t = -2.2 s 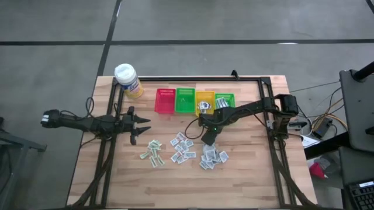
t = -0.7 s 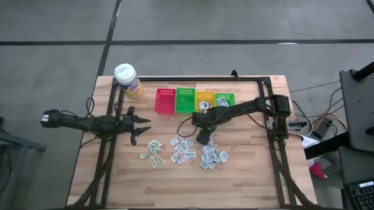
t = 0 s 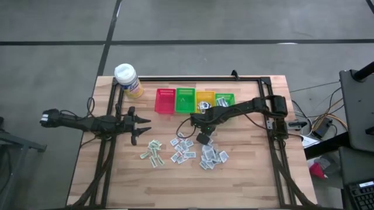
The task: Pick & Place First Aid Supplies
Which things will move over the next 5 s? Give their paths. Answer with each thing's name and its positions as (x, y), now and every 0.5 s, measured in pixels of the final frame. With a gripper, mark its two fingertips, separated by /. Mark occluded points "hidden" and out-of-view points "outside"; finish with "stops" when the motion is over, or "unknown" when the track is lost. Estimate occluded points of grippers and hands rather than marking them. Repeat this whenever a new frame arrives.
white antiseptic wipe packet: (210, 135) (211, 135) (207, 142) (195, 145) (181, 125) hidden hidden hidden hidden hidden hidden
robot's right gripper: (206, 131)/(206, 131) (213, 129)/(213, 129) (205, 140)/(205, 140) (193, 149)/(193, 149) (172, 123)/(172, 123) (181, 101)/(181, 101) (200, 99)/(200, 99) (202, 103)/(202, 103) (201, 104)/(201, 104) (200, 105)/(201, 102) (203, 127)/(203, 123)

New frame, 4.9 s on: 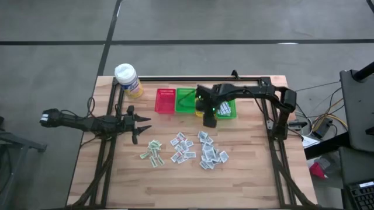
white antiseptic wipe packet: (202, 135) (202, 135) (202, 135) (202, 135) (202, 135) hidden hidden (201, 135) (202, 128) (203, 117) (204, 106)
robot's right gripper: (203, 122)/(204, 119) (203, 133)/(202, 130) (203, 138)/(202, 135) (202, 139)/(201, 135) (202, 141)/(202, 137) (202, 137)/(202, 137) (200, 135)/(200, 135) (198, 135)/(198, 135) (205, 130)/(204, 130) (201, 127)/(201, 127) (203, 103)/(203, 103)

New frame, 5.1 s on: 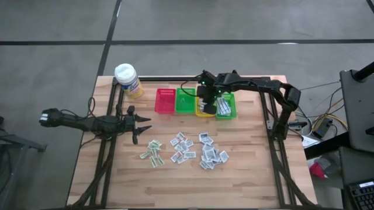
robot's right gripper: (203, 102)/(203, 102) (203, 106)/(203, 106) (204, 106)/(204, 106) (204, 107)/(204, 104) (206, 116)/(206, 111) (214, 137)/(212, 132) (228, 153)/(227, 147) (231, 161)/(229, 155) (229, 160)/(227, 154) (225, 163)/(223, 157) (227, 159)/(225, 154)

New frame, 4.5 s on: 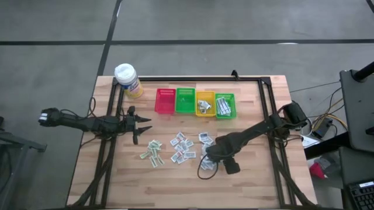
white antiseptic wipe packet: hidden hidden hidden (221, 153) hidden hidden (229, 150) stops
robot's right gripper: (225, 163)/(223, 157) (227, 159)/(225, 154) (231, 153)/(230, 149) (226, 153)/(225, 149) (219, 154)/(218, 150) (214, 152)/(214, 149) (211, 152)/(212, 150) stops

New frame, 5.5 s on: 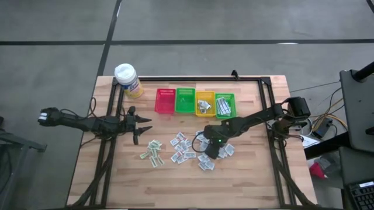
white antiseptic wipe packet: (207, 152) hidden (206, 152) (204, 149) (203, 137) (205, 111) (206, 104) (207, 100) (205, 102) (202, 106) (203, 105)
robot's right gripper: (209, 151)/(210, 149) (207, 151)/(208, 150) (208, 151)/(208, 151) (208, 148)/(208, 148) (207, 136)/(207, 136) (210, 111)/(210, 111) (213, 95)/(213, 95) (211, 98)/(211, 98) (208, 102)/(208, 102) stops

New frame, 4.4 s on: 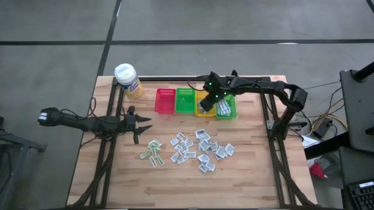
robot's right gripper: (205, 102)/(205, 102) (206, 104)/(207, 104) (208, 99)/(209, 96) (216, 120)/(217, 117) (235, 144)/(234, 141) (236, 147)/(236, 144) (235, 148)/(233, 143) (233, 149)/(229, 143) (237, 154)/(233, 148) stops

